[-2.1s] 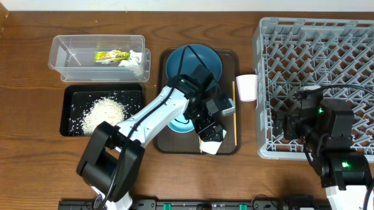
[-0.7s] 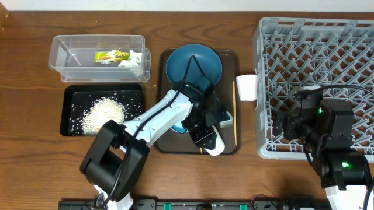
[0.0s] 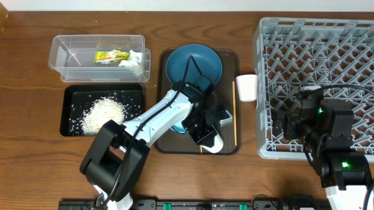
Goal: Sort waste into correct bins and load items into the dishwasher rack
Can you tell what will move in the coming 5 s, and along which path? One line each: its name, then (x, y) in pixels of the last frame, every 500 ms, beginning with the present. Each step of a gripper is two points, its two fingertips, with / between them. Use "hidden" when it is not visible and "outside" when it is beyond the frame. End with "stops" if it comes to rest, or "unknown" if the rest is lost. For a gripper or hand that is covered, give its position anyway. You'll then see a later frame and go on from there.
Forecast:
white cup: (210, 141) (208, 114) (199, 85) (210, 90) (214, 92) (215, 94) (220, 97) (286, 81) hidden hidden hidden
robot's left gripper: (212, 146)/(212, 147) (205, 106)/(206, 107) (194, 83)/(194, 83) (206, 92)/(207, 92) (211, 96)/(211, 96) (211, 96)/(211, 96) (203, 97)/(208, 98) (146, 103)/(162, 103) (135, 102)/(153, 102) stops
robot's right gripper: (272, 110)/(305, 107) (263, 97)/(293, 90) (227, 105)/(238, 85) (214, 103)/(222, 77) (209, 107)/(214, 83) (209, 105)/(213, 86) (211, 106)/(218, 93) (275, 82)/(292, 81) (372, 84)/outside outside outside

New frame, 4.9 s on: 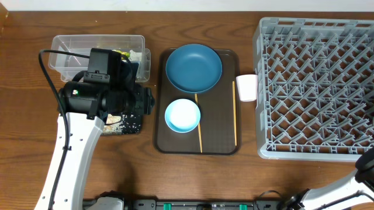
pale pink cup: (247, 88) (247, 88) (247, 88) (247, 88) (247, 88) (247, 88) (247, 88) (248, 89) (248, 94) (248, 103) (248, 104)
robot's left gripper: (135, 102)/(153, 102) (135, 103)/(153, 103) (133, 103)/(154, 103) (133, 96)/(156, 97) (172, 43)/(193, 48) (229, 40)/(245, 50) (239, 48)/(253, 59) (243, 71)/(257, 81) (239, 84)/(252, 92) (233, 99)/(244, 103) (236, 89)/(248, 98)
robot's right gripper: outside outside outside (361, 61)/outside (345, 83)/outside (345, 85)/outside stops

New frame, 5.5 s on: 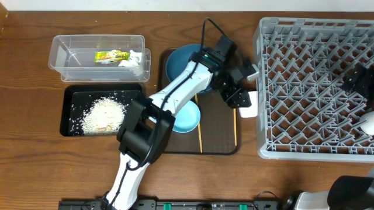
pale pink cup: (248, 104) (248, 107) (248, 111) (248, 112) (241, 101) (217, 87) (184, 91) (151, 94) (159, 93) (178, 90) (194, 89)
robot's left gripper: (243, 91)/(251, 106) (242, 102)/(248, 114) (245, 114)/(248, 119) (246, 119)/(248, 122) (245, 115)/(245, 116) (210, 84)/(211, 84) (166, 79)/(167, 79) (156, 91)/(156, 91) (141, 107)/(142, 107) (170, 90)/(170, 90) (194, 91)/(194, 91)
robot's right gripper: (344, 86)/outside (344, 86)/outside (344, 86)/outside (343, 87)/(373, 107) (343, 87)/outside (334, 76)/(364, 93) (287, 67)/(312, 72) (266, 71)/(291, 71) (266, 73)/(292, 72) (259, 74)/(285, 71) (231, 95)/(243, 83)

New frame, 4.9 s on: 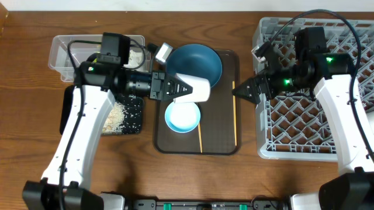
pale pink cup: (192, 88) (201, 92) (206, 94) (206, 94) (206, 93) (205, 93) (215, 96) (284, 79) (344, 97) (356, 114) (354, 120)
robot's left gripper: (192, 90)/(192, 90) (203, 95)/(204, 95) (204, 96)/(204, 96) (204, 96)/(204, 96) (204, 96)/(204, 96) (203, 95)/(204, 95) (189, 101)/(194, 101) (137, 96)/(148, 97) stops
robot's right gripper: (233, 92)/(248, 81) (224, 102)/(228, 86) (214, 110)/(213, 91) (214, 106)/(211, 90) (209, 104)/(207, 89) (208, 102)/(207, 91) (213, 102)/(218, 94) (284, 80)/(300, 80) (346, 95)/(365, 105) (351, 108)/(370, 118) (350, 115)/(367, 125)

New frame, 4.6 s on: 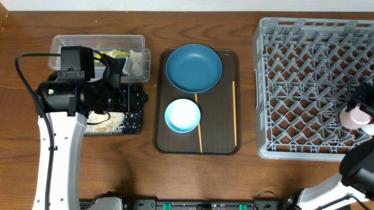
pale pink cup: (356, 117) (354, 121) (347, 121) stops
dark blue plate: (194, 68) (194, 68) (194, 68) (194, 68) (194, 68) (194, 68) (194, 69) (195, 71) (218, 57) (287, 15) hidden
robot's left gripper: (136, 98)/(146, 98) (136, 98)/(146, 99) (136, 98)/(146, 99) (127, 102)/(142, 101) (122, 104)/(138, 102) stops
robot's right gripper: (351, 111)/(369, 120) (349, 115)/(366, 125) (341, 114)/(367, 129) (341, 91)/(366, 106) (258, 50)/(283, 50) (212, 66)/(229, 65) (219, 73)/(221, 73) (220, 73)/(220, 73) (244, 52)/(244, 52) (363, 5)/(363, 5) outside

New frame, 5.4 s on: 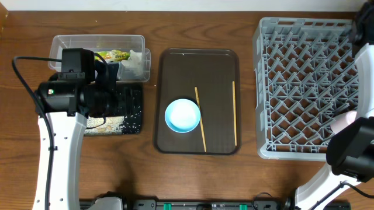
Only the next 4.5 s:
light blue bowl: (182, 116) (182, 116) (182, 116) (182, 116) (182, 116) (182, 116) (182, 116) (182, 116) (183, 113) (210, 83)
robot's left gripper: (121, 106)/(138, 104) (121, 106)/(138, 104) (121, 106)/(138, 104) (121, 106)/(138, 104) (121, 106)/(138, 104) (121, 106)/(138, 104) (119, 109)/(137, 107) (104, 115)/(124, 111) stops
robot's right gripper: outside outside outside outside (364, 50)/outside (315, 25)/(350, 21) (218, 70)/(237, 65) (195, 105)/(208, 101) (198, 108)/(198, 108) (214, 90)/(214, 90)

